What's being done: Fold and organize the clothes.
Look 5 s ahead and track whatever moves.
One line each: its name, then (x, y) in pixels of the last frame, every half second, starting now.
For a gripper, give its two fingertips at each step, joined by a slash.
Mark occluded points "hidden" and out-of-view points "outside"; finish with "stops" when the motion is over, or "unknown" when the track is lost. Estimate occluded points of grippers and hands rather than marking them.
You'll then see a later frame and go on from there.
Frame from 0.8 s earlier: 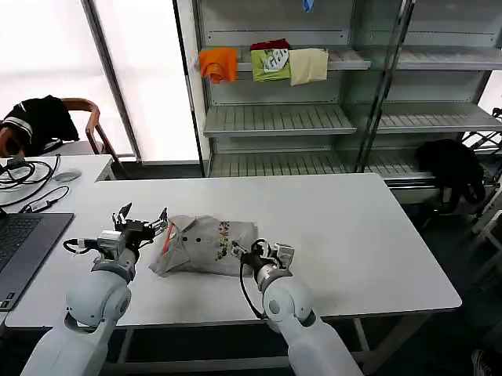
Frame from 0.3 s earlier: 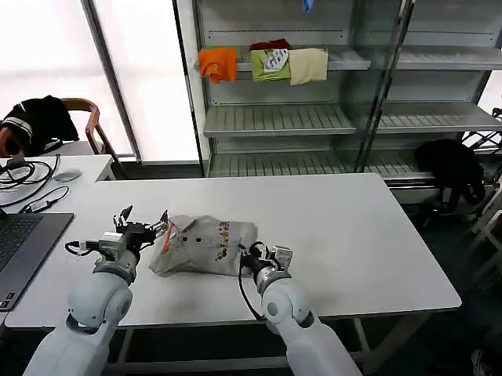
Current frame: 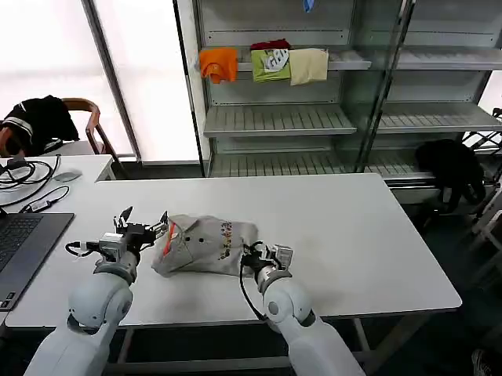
folded gray polo shirt: (206, 245) (232, 243) (256, 240) (271, 238) stops
robot's left gripper: (135, 207)/(164, 210) (140, 206)/(169, 209) (146, 207)/(175, 210) (144, 208)/(173, 210) (149, 212)/(177, 215) (148, 216)/(177, 219) (144, 221)/(173, 223) (143, 224)/(172, 226) (148, 224)/(176, 227) (148, 224)/(177, 225) (160, 229)/(190, 229)
robot's right gripper: (246, 243)/(246, 243) (261, 238)/(261, 238) (300, 237)/(300, 237) (305, 233)/(329, 231) (300, 200)/(326, 195) (263, 202)/(289, 196) (247, 218)/(271, 213) (245, 227)/(269, 224) (258, 202)/(283, 199) (299, 192)/(327, 189) (337, 195)/(366, 193)

